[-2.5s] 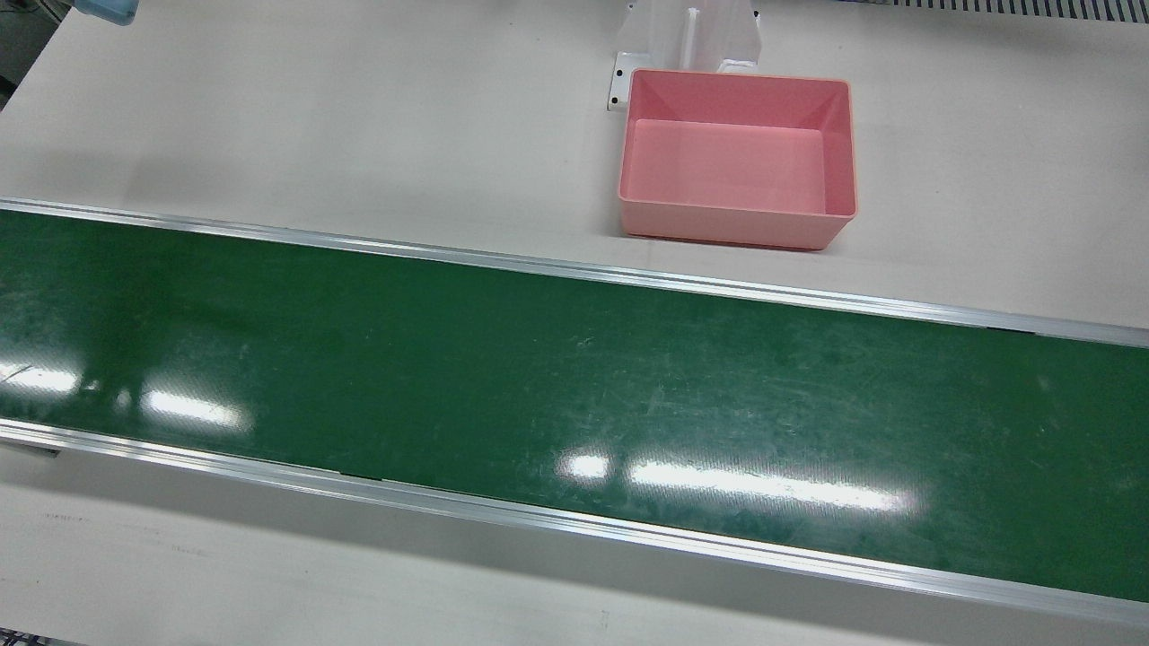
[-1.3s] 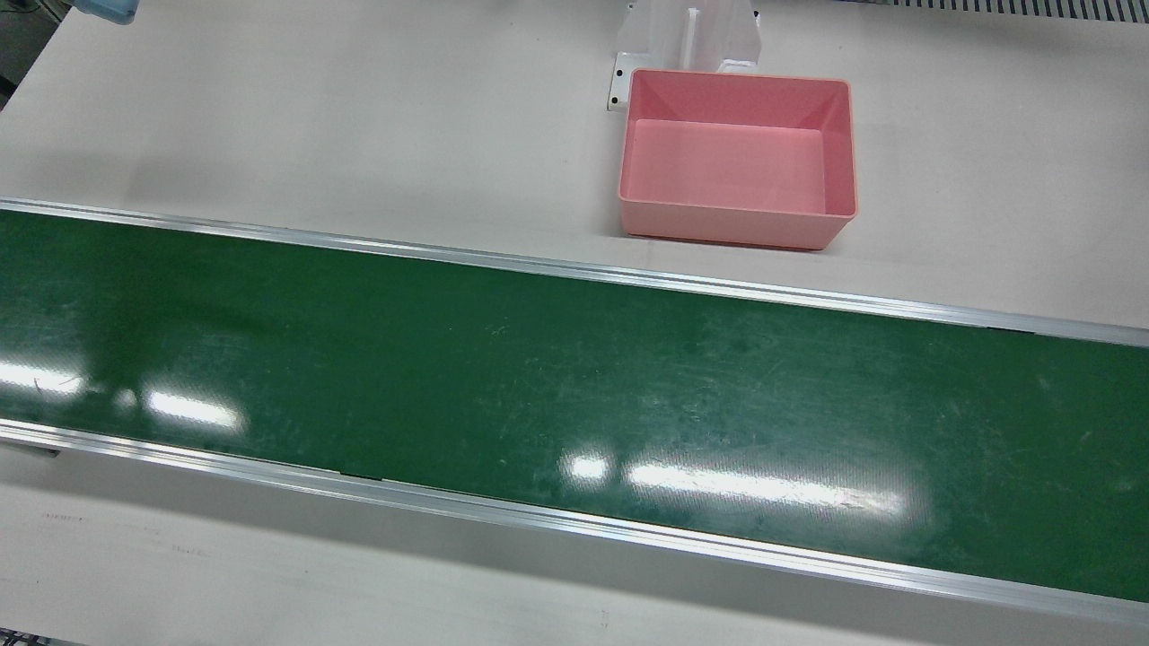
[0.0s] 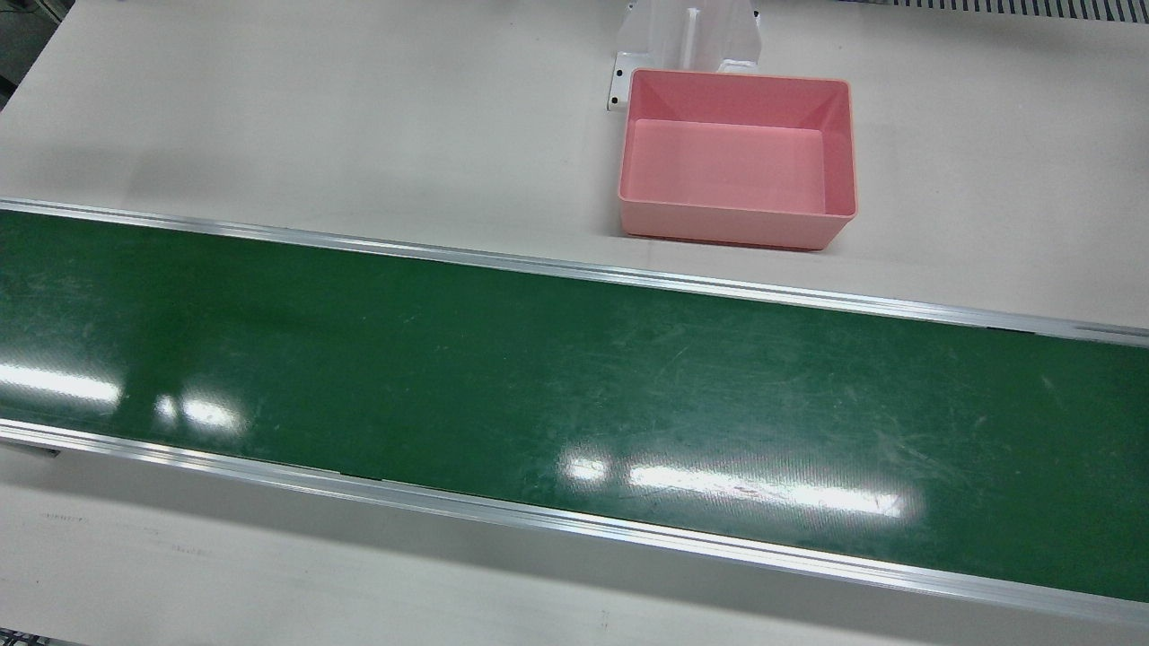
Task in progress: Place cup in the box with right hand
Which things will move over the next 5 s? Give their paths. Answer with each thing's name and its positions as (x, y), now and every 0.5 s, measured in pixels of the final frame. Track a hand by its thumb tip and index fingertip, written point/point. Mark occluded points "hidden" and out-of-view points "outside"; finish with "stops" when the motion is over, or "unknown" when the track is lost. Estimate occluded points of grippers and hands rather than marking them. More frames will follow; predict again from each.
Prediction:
light blue plastic cup: hidden hidden (1145, 416) (1116, 411) (1076, 404) (1029, 398) (985, 392) (939, 386) (895, 380) (852, 374) (808, 368)

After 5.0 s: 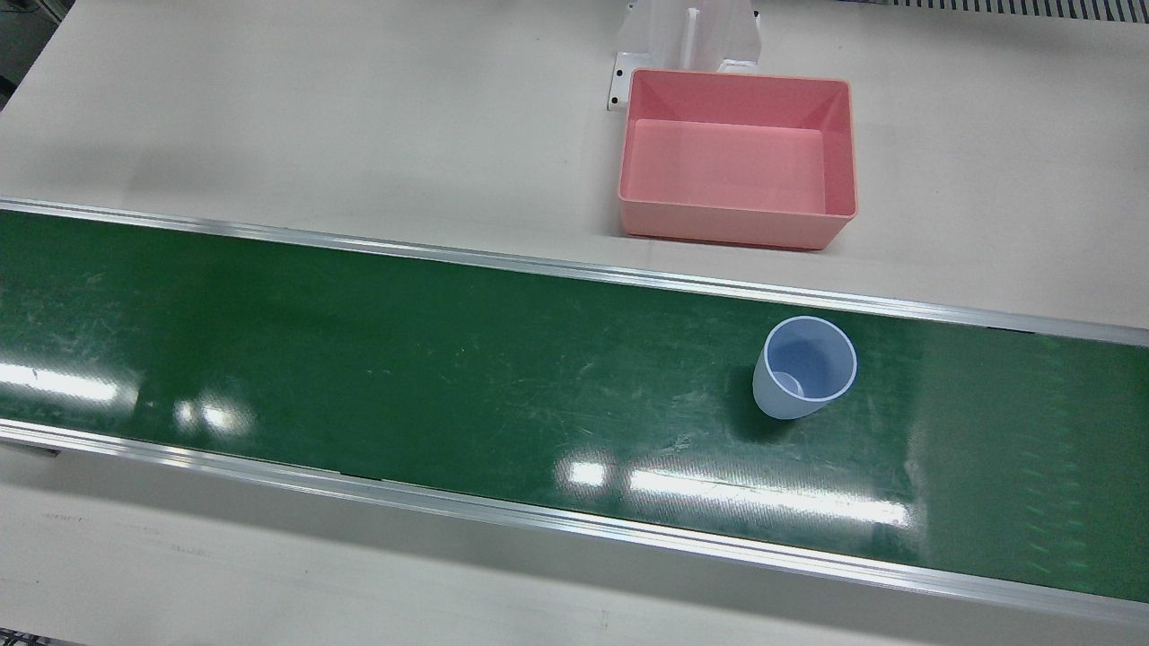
light blue plastic cup: (804, 368) (761, 361) (717, 355) (672, 350) (628, 344) (583, 338) (541, 333) (501, 328) (462, 323) (424, 318) (386, 313)
white and black robot hand: outside outside (62, 184)/(0, 322) (53, 216)/(0, 345) (45, 247)/(0, 368) (91, 221)/(0, 383) (121, 220)/(5, 397) (157, 225)/(54, 401) (181, 227)/(82, 401) (201, 228)/(101, 399) (232, 235)/(137, 400)

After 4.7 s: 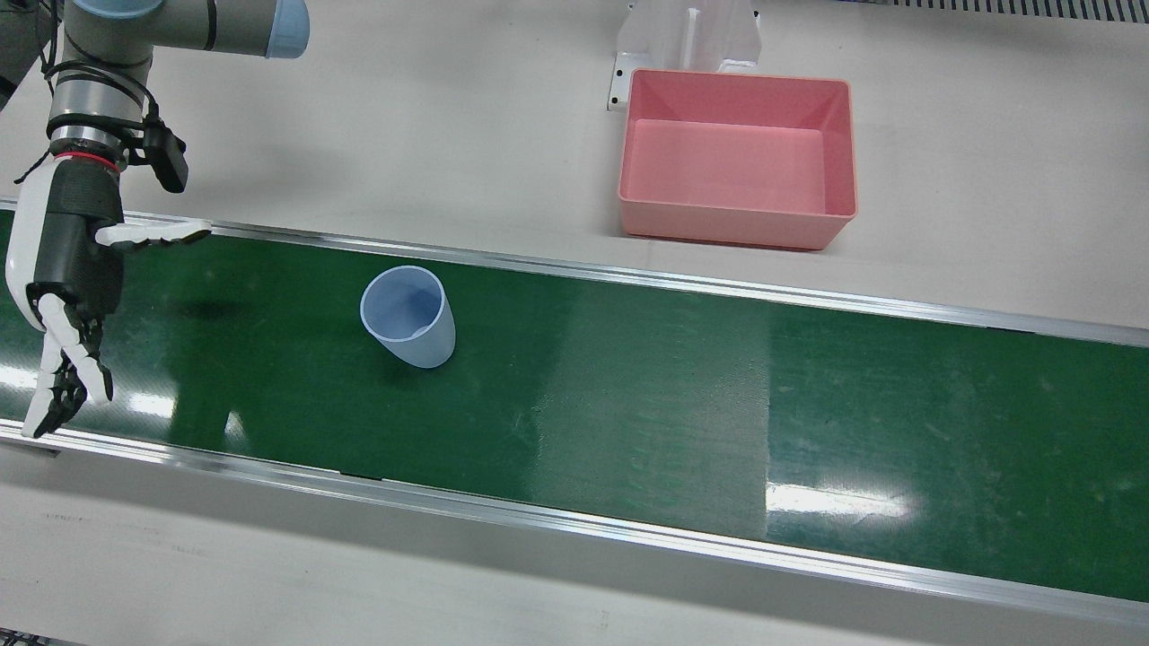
light blue plastic cup: (409, 316) (372, 311) (337, 307) (305, 303) (273, 299) (257, 274) (240, 248) (341, 196) (453, 153) (564, 114) (663, 88)
white and black robot hand: (208, 228)/(108, 398) (246, 239)/(155, 401) (279, 246)/(195, 402) (301, 247)/(222, 401) (323, 247)/(250, 400) (311, 233)/(252, 367) (299, 219)/(255, 333) (396, 159)/(378, 274) (500, 114)/(502, 221) (602, 77)/(621, 171) (689, 46)/(721, 131)

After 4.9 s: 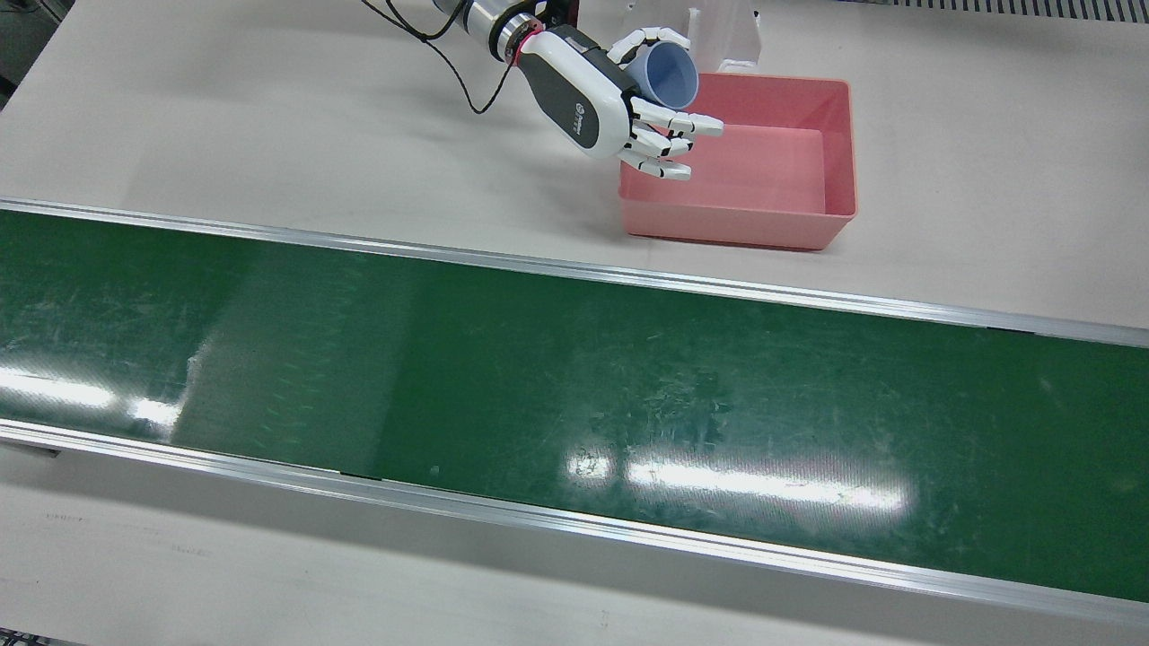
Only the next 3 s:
light blue plastic cup: (659, 81) (684, 127) (728, 160) (784, 184) (792, 203) stops
white and black robot hand: (689, 45)/(722, 129) (689, 55)/(719, 143) (687, 43)/(714, 133) (682, 16)/(708, 105) (433, 77)/(409, 156) outside outside

